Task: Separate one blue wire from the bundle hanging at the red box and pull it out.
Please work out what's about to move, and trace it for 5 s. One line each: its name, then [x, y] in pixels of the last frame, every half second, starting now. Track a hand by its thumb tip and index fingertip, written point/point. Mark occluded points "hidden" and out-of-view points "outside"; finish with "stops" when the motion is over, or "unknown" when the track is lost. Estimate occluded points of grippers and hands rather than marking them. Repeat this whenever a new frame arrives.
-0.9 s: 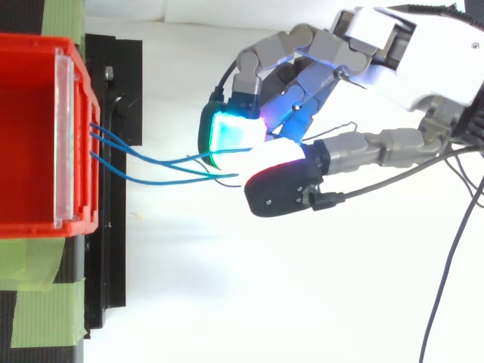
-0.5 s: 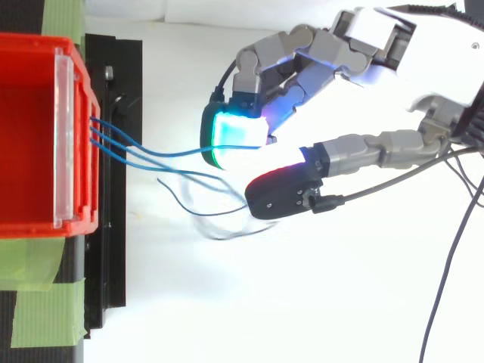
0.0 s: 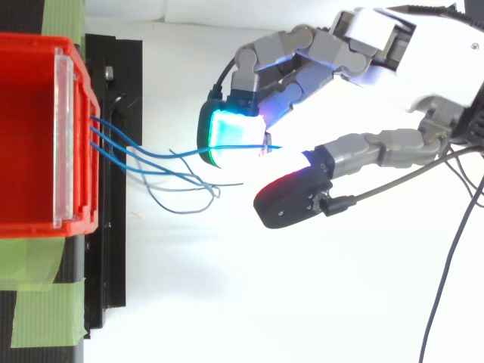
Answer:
blue wire: [185, 154] [185, 154] [183, 154] [182, 155] [181, 155] [180, 154] [183, 162] [188, 161] [194, 161] [200, 159] [207, 156]
blue wire: [163, 172] [156, 180] [158, 173] [157, 176] [156, 173] [155, 175] [156, 174] stops
blue wire: [162, 179] [151, 180] [156, 183] [154, 183] [155, 182] [153, 183] [153, 182] [152, 181] [150, 179] [150, 178] [154, 175]
robot hand: [253, 194]/[225, 166] [246, 177]/[225, 164] [245, 177]/[222, 166] [246, 180]/[221, 167] [245, 180]/[221, 166] [245, 176]/[221, 163] [249, 189]/[229, 176] [260, 203]/[242, 192] [270, 218]/[256, 208] [282, 227]/[270, 219] [293, 220]/[281, 213]

